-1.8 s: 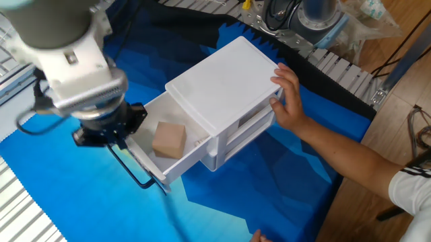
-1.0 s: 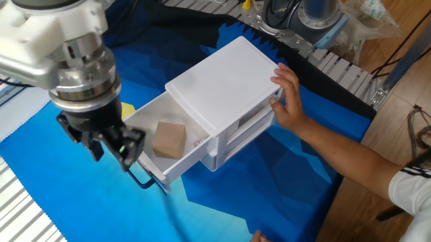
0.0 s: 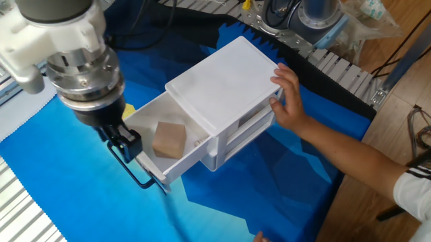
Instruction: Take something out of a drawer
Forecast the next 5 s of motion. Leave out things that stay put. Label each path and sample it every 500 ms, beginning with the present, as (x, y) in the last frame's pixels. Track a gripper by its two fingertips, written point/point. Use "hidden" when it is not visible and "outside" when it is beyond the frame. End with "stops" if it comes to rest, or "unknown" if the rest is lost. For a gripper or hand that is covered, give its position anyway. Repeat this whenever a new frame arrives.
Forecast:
wooden cube: (169, 140) (169, 140) (169, 140) (169, 140) (169, 140) (169, 141) (168, 141) (165, 141) (161, 140) stops
gripper: (131, 156)/(109, 136) (145, 158)/(121, 134) (156, 149)/(133, 126) (164, 149)/(142, 128) (164, 156)/(141, 135) (157, 158)/(143, 146) (151, 154)/(146, 149) (160, 160)/(133, 137) (163, 157)/(133, 136) (164, 153)/(138, 136) (159, 153)/(146, 143)

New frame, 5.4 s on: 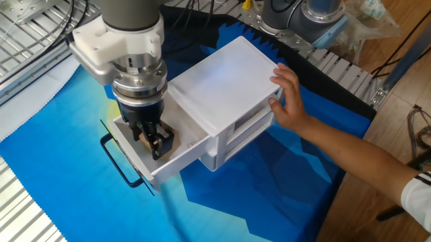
wooden cube: (160, 140) (160, 138) (160, 121) (145, 99) (112, 81) (106, 86) (71, 79) (59, 89) (53, 109) (60, 103) (66, 118)
gripper: (150, 147)/(150, 147) (147, 144)/(147, 144) (146, 129)/(146, 129) (129, 104)/(128, 104) (102, 89)/(101, 88) (93, 93)/(92, 93) (60, 87)/(59, 87) (43, 104)/(42, 104) (40, 121)/(40, 120) (49, 113)/(49, 113) (55, 133)/(55, 133)

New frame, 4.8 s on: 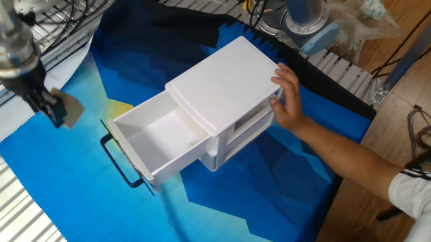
wooden cube: (63, 108) (69, 132) (71, 147) stops
gripper: (52, 121)/(51, 121) (60, 146)/(59, 146) (66, 160)/(60, 156) (77, 155)/(51, 144) (55, 142)/(55, 142) (52, 132)/(51, 132) (39, 148)/(38, 147) (46, 123)/(45, 122) (58, 120)/(57, 120) (48, 144)/(47, 144) (50, 137)/(50, 136)

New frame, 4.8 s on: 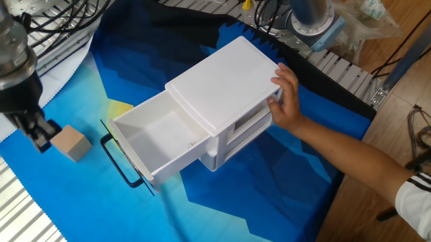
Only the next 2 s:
gripper: (46, 146)/(46, 146) (62, 122)/(61, 121) (78, 116)/(77, 115) (79, 117)/(78, 116) (96, 85)/(96, 84)

